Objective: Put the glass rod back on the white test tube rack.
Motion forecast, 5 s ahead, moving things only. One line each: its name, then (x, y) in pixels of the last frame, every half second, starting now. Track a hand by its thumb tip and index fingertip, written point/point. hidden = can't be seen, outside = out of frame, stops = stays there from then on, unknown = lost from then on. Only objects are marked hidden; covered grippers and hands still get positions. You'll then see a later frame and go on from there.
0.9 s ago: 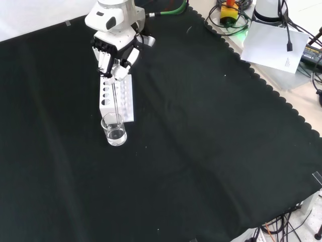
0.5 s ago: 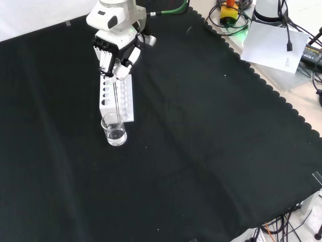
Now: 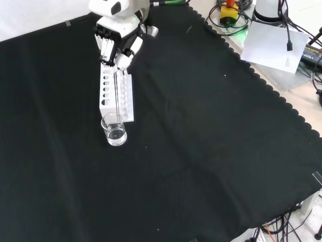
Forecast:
glass rod: (117, 93) (115, 80) (112, 71) (104, 57) (102, 60) (103, 66) (102, 69) (102, 72) (104, 79) (105, 87) (102, 88)
white and black robot hand: (120, 66)/(112, 70) (121, 50)/(112, 54) (117, 40)/(109, 44) (108, 28)/(99, 31) (106, 33)/(97, 36) (106, 39)/(97, 42) (105, 42)/(96, 45) (104, 46)/(95, 49) (106, 54)/(97, 58) (107, 63)/(98, 66) (103, 66)/(94, 69)

